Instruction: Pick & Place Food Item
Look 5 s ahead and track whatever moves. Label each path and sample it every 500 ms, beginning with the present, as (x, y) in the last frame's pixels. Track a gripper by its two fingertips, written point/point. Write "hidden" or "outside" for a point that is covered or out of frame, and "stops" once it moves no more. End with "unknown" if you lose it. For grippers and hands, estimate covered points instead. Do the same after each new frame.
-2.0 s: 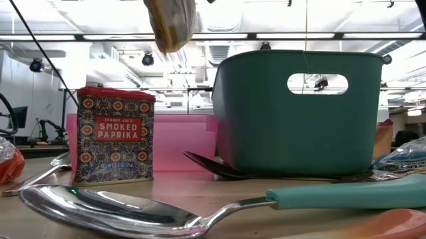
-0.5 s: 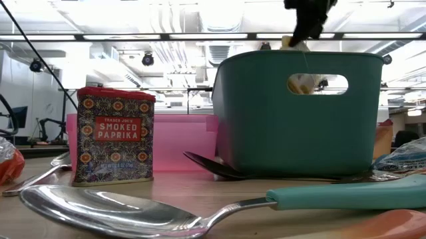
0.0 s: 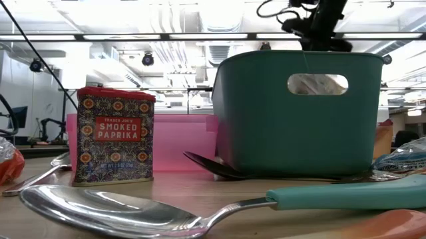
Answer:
plastic-wrapped yellow food packet: (316, 89) (329, 102) (326, 101) hidden hidden hidden hidden hidden hidden hidden hidden
robot's left gripper: outside outside outside outside outside outside outside outside outside outside (101, 41)/(104, 14)
robot's right gripper: (304, 71)/(304, 71) (325, 82)/(325, 82) (320, 79)/(320, 79) (330, 95)/(330, 95) (337, 107)/(337, 107) (338, 121)/(338, 121) (353, 126)/(353, 126) (348, 122)/(350, 121) (343, 120)/(355, 114) (336, 101)/(349, 98) (297, 61)/(308, 68)

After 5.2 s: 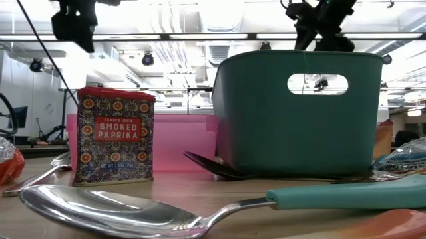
robot's left gripper: (90, 54)/(94, 28) (91, 57)/(93, 33) (107, 53)/(112, 31) (109, 49)/(120, 23) (115, 59)/(130, 36) (117, 48)/(136, 22) (111, 50)/(132, 19) (108, 79)/(128, 42) (107, 97)/(116, 71) (107, 109)/(109, 90) (107, 120)/(107, 107)
robot's right gripper: (293, 60)/(304, 68) (291, 70)/(302, 76) (290, 70)/(301, 76) (291, 68)/(300, 74) (292, 67)/(302, 73) (301, 74)/(309, 79) (302, 76)/(311, 81) stops

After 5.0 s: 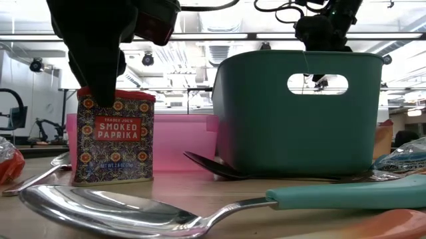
smoked paprika tin: (114, 136) (114, 136) (123, 90) (127, 33) (143, 64) (148, 86) (152, 108) hidden hidden hidden hidden
robot's left gripper: (106, 120)/(107, 106) (107, 118)/(106, 109) (115, 74)/(114, 51) (119, 27)/(120, 8) (139, 63)/(140, 57) (143, 90)/(142, 85) (149, 103)/(148, 100) (148, 115)/(146, 113) (146, 126)/(144, 124) (146, 126)/(145, 123) (151, 119)/(151, 115)
robot's right gripper: (305, 76)/(313, 81) (305, 76)/(313, 81) (305, 76)/(313, 81) (304, 75)/(313, 81) (295, 72)/(305, 78) (274, 57)/(283, 66) stops

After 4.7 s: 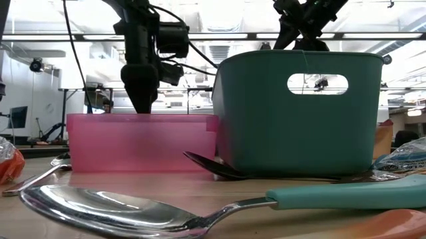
pink translucent bin: (142, 143) (142, 143) (142, 143) (142, 143) (142, 143) (142, 143) (142, 143) (142, 143) (142, 143) (144, 143) (153, 143)
robot's left gripper: (147, 125)/(145, 123) (159, 106)/(161, 101) (146, 93)/(147, 86) (130, 79)/(130, 67) (100, 55)/(88, 28) (39, 72)/(40, 50) outside outside (10, 62)/outside (57, 108)/(12, 98) (66, 130)/(19, 128)
robot's right gripper: (272, 56)/(281, 65) (272, 56)/(281, 65) (272, 56)/(281, 65) (271, 55)/(280, 64) (271, 55)/(280, 64) (272, 55)/(280, 64) (277, 60)/(285, 68) (277, 61)/(285, 68) (278, 64)/(286, 71) (279, 71)/(287, 78) (278, 69)/(286, 77)

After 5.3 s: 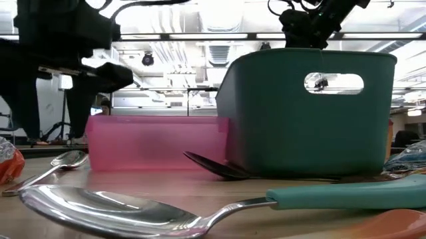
all-metal spoon: (48, 171) (48, 171) (48, 171) (44, 174) (41, 128) (78, 93) (115, 57) (152, 21) (155, 16) (158, 12) (161, 8)
orange and clear plastic bag: (9, 161) (9, 161) (9, 161) (9, 161) (8, 150) (7, 155) (6, 159) (5, 164) stops
robot's left gripper: (79, 139)/(38, 140) (74, 160)/(36, 165) (63, 169)/(48, 171) (33, 171)/(32, 171) (39, 128)/(39, 128) (54, 99)/(54, 99) (90, 59)/(90, 58) (157, 24)/(157, 24) (159, 18)/(159, 18) (158, 13)/(158, 13) (160, 5)/(160, 5)
robot's right gripper: (278, 69)/(286, 77) (278, 69)/(286, 77) (278, 69)/(286, 77) (278, 69)/(286, 77) (278, 69)/(286, 77) (275, 59)/(279, 70) (274, 32)/(267, 42) (243, 5)/(236, 12) (211, 6)/(204, 8) (205, 9)/(194, 13) (199, 17)/(196, 18)

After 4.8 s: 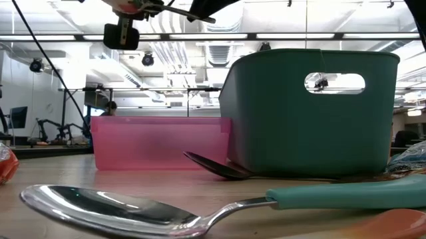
all-metal spoon: (160, 9) (163, 8) (172, 13) (186, 21) (233, 26) (256, 42) hidden hidden hidden hidden hidden
robot's left gripper: (159, 7)/(159, 7) (160, 4)/(160, 4) (170, 15)/outside (175, 19)/outside (163, 12)/outside (162, 15)/outside (162, 16)/(167, 1) (162, 17)/(167, 1) (161, 19)/(166, 3) (160, 22)/(165, 7) (159, 23)/(165, 7)
robot's right gripper: (202, 16)/(193, 18) (200, 17)/(200, 17) (213, 24)/(213, 24) (228, 19)/(227, 19) (259, 20)/(259, 20) (275, 38)/(275, 38) (313, 75)/(313, 75) (300, 92)/(300, 92) (295, 116)/(295, 116) (306, 141)/(306, 141) (315, 147)/(315, 147)

